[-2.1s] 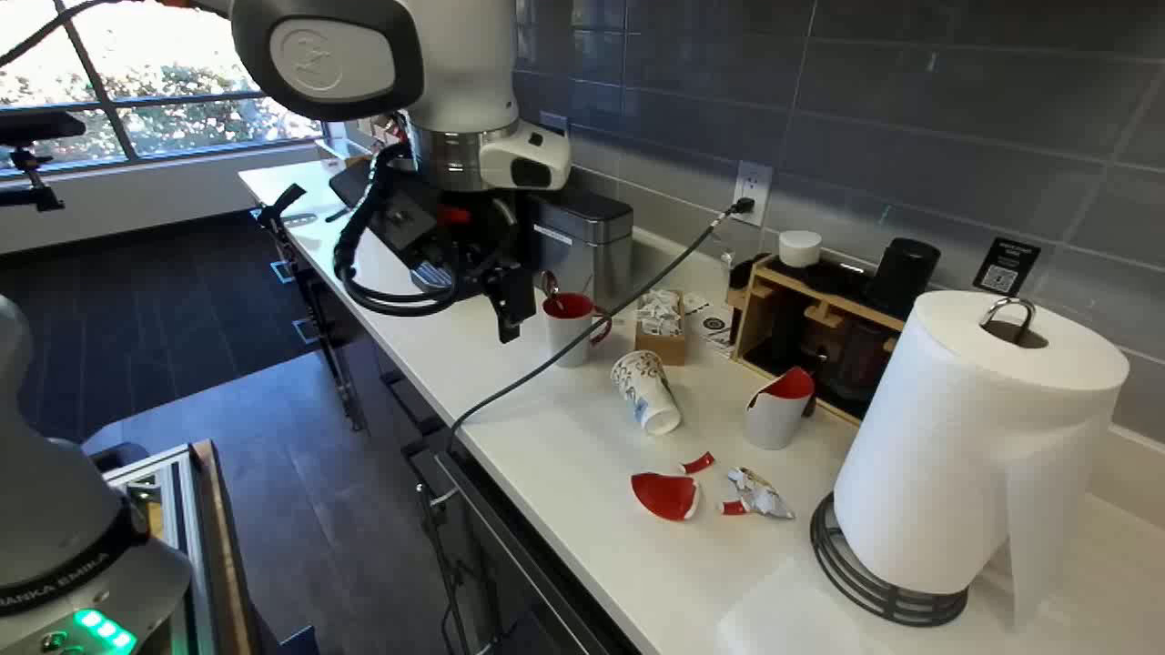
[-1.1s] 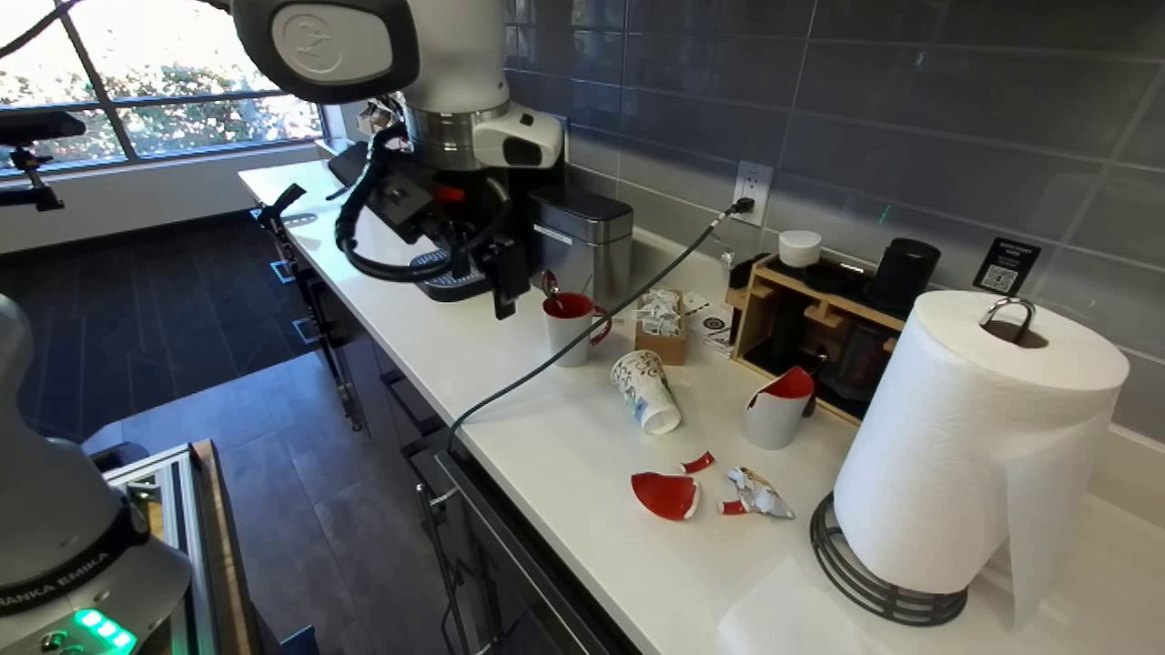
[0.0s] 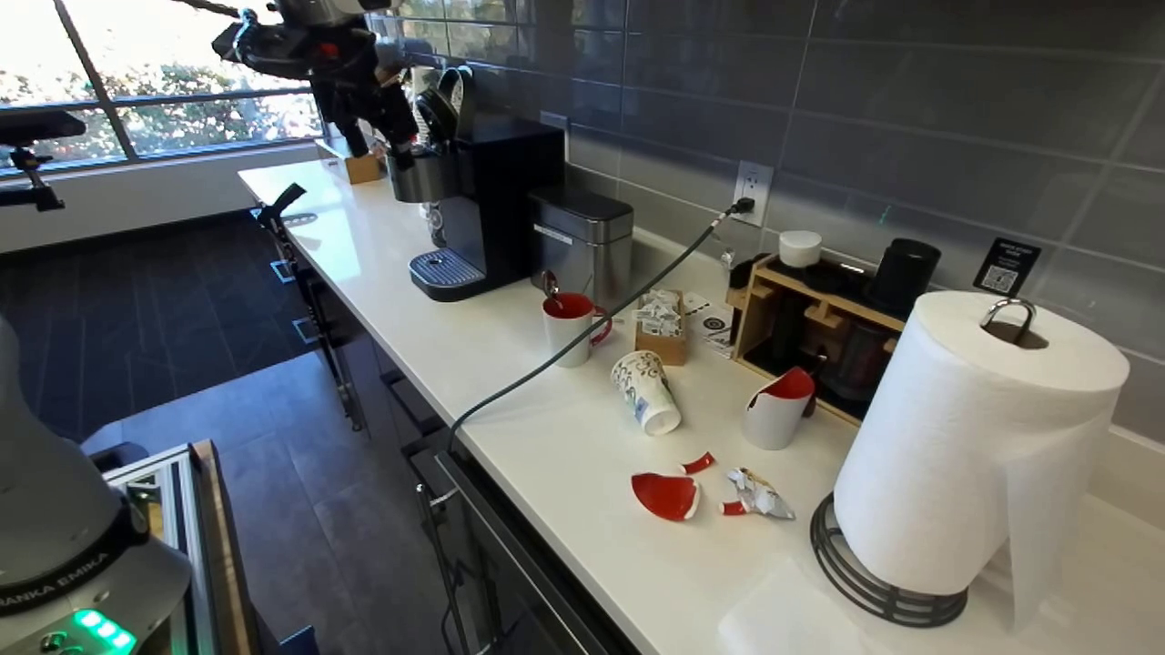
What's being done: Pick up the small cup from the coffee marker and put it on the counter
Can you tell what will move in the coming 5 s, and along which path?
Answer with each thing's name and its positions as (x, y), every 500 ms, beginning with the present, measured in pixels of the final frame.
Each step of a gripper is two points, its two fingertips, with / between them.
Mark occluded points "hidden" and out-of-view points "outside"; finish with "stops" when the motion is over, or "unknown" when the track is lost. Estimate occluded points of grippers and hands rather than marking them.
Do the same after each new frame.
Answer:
gripper: (408, 169)/(365, 158) (354, 131)/(326, 114) (335, 107)/(311, 97) (342, 106)/(318, 95) (360, 110)/(345, 100) (376, 117)/(363, 109) (389, 114)/(374, 104) (411, 137)/(397, 125) (414, 146)/(400, 137) (422, 148)/(409, 139) (422, 149)/(414, 144)

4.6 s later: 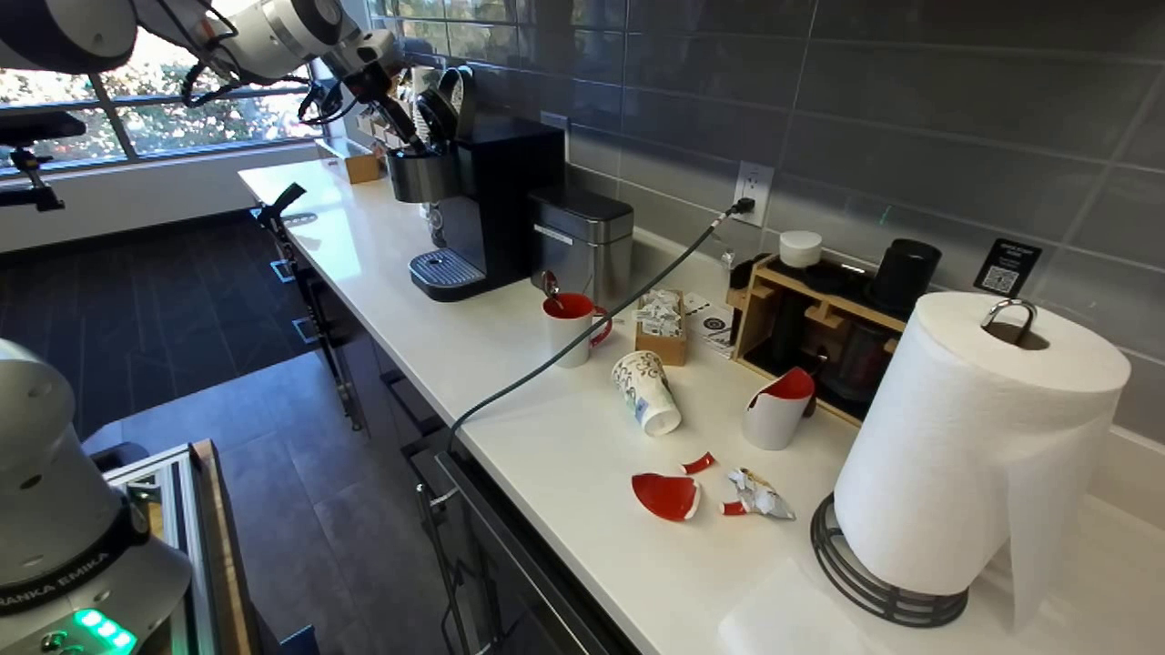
small white coffee pod cup: (415, 153) (405, 145) (395, 138) (385, 132) (386, 164) (416, 232) (431, 288) (425, 324) (423, 337) stops
gripper: (423, 148)/(411, 140) (422, 149)/(414, 144) (418, 141)/(410, 135) (386, 124)/(380, 118) (382, 152)/(384, 142) (421, 229)/(430, 217) (428, 293)/(442, 280) (418, 336)/(439, 326) (405, 329)/(444, 313) (415, 286)/(445, 261) (416, 234)/(432, 207)

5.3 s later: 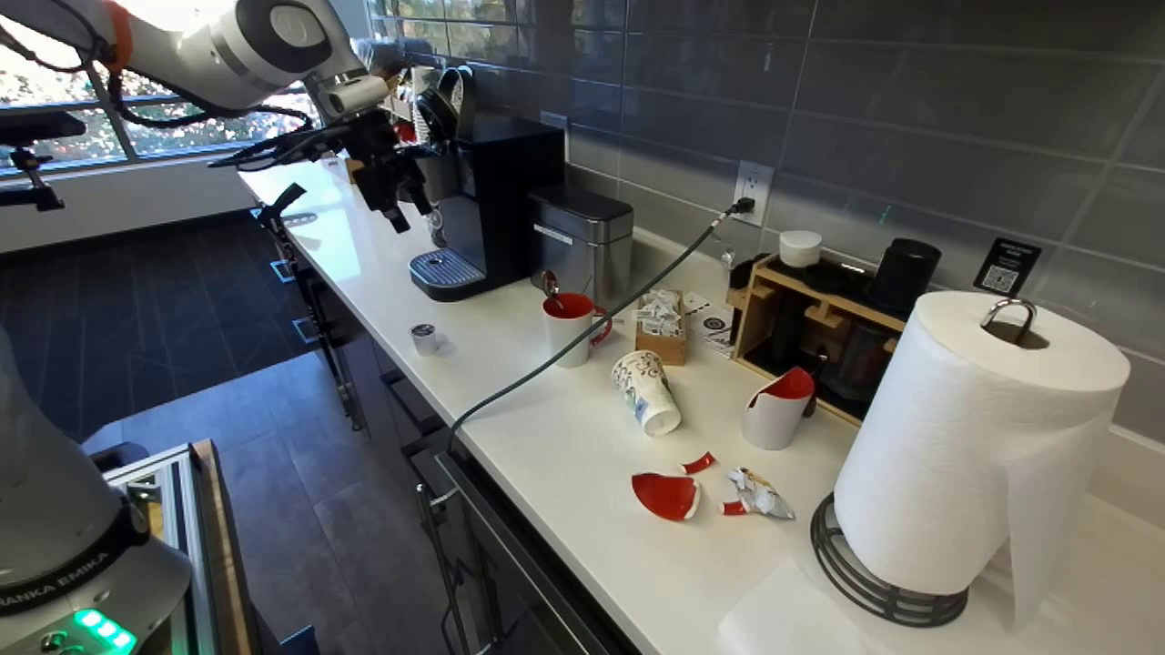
gripper: (408, 230)/(428, 214) (419, 209)/(434, 200) (443, 201)/(453, 193) (504, 208)/(496, 192) (522, 215)/(505, 199) (537, 170)/(515, 161) (545, 204)/(517, 198) (549, 211)/(521, 205) (565, 220)/(538, 211) (572, 222)/(546, 211) (575, 225)/(549, 213)

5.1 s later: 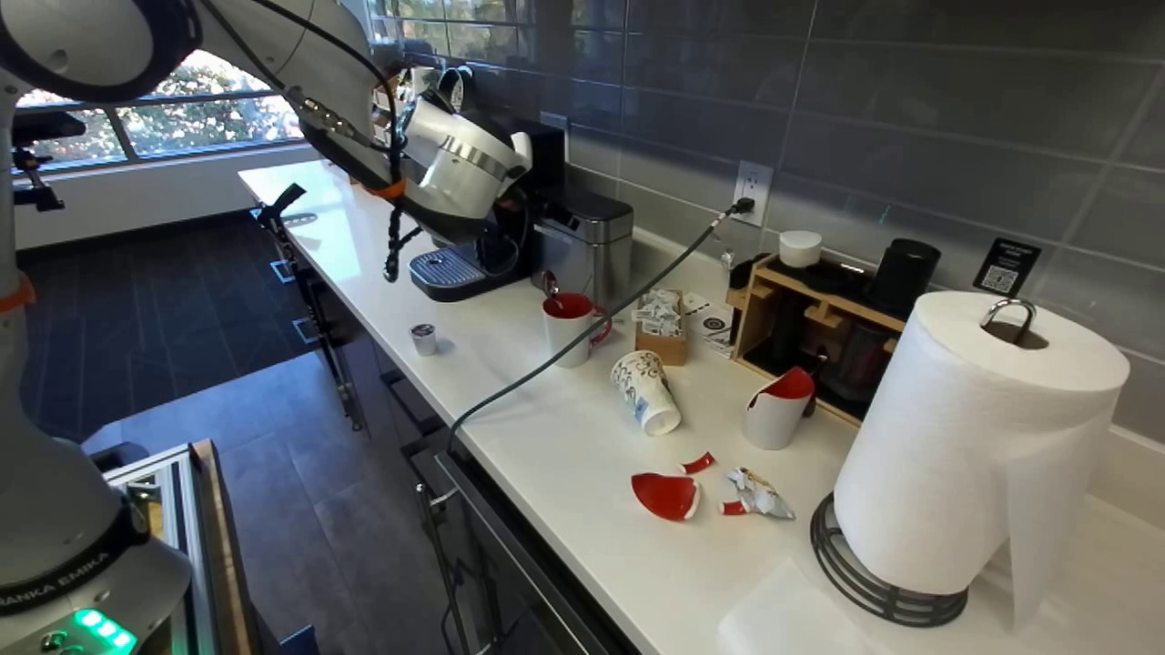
gripper: (575, 225)/(550, 214) (577, 223)/(551, 212) (580, 212)/(554, 201) (589, 182)/(563, 170) (596, 163)/(573, 152) (579, 203)/(549, 194) (562, 230)/(527, 222) (563, 215)/(533, 206) (559, 225)/(532, 214) (567, 227)/(540, 216) (574, 223)/(547, 212)

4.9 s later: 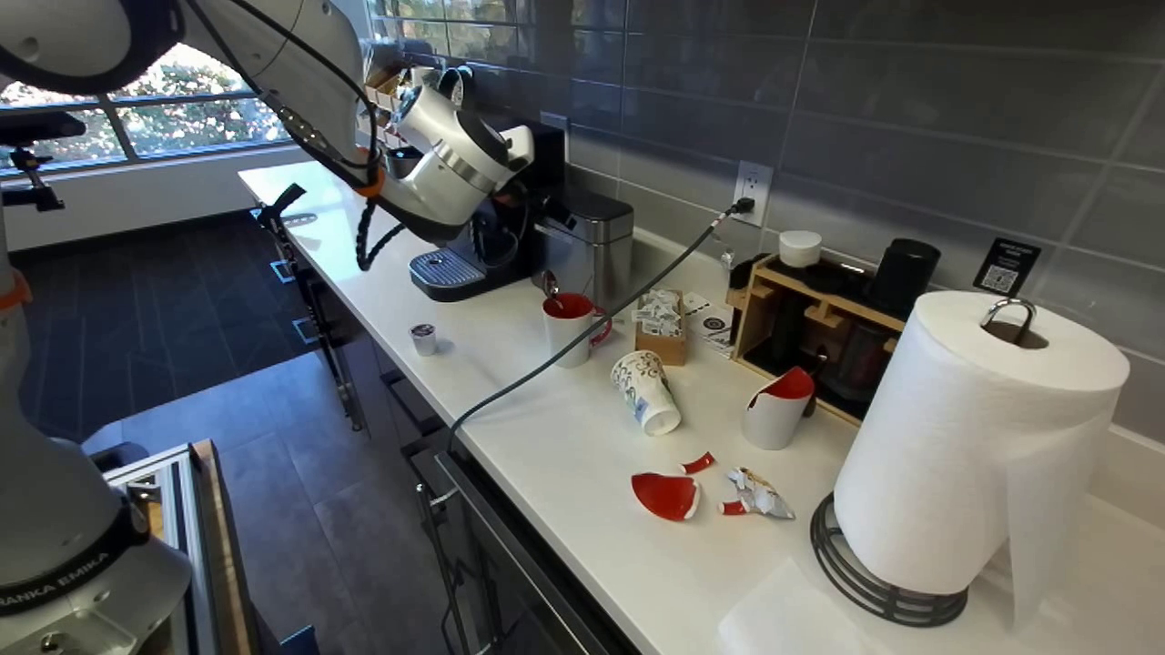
steel bin lid: (581, 204) (581, 204) (581, 204) (581, 204) (583, 203) (586, 198) (587, 186) (590, 178) (594, 171) (602, 171) (608, 171)
gripper: (572, 225)/(545, 214) (579, 220)/(552, 210) (578, 220)/(552, 212) (579, 232)/(553, 223) (582, 226)/(556, 217) (585, 211)/(559, 203) (593, 181)/(566, 174) (601, 166)/(576, 161) (608, 161)/(585, 157) (618, 166)/(595, 160) (621, 172)/(598, 165)

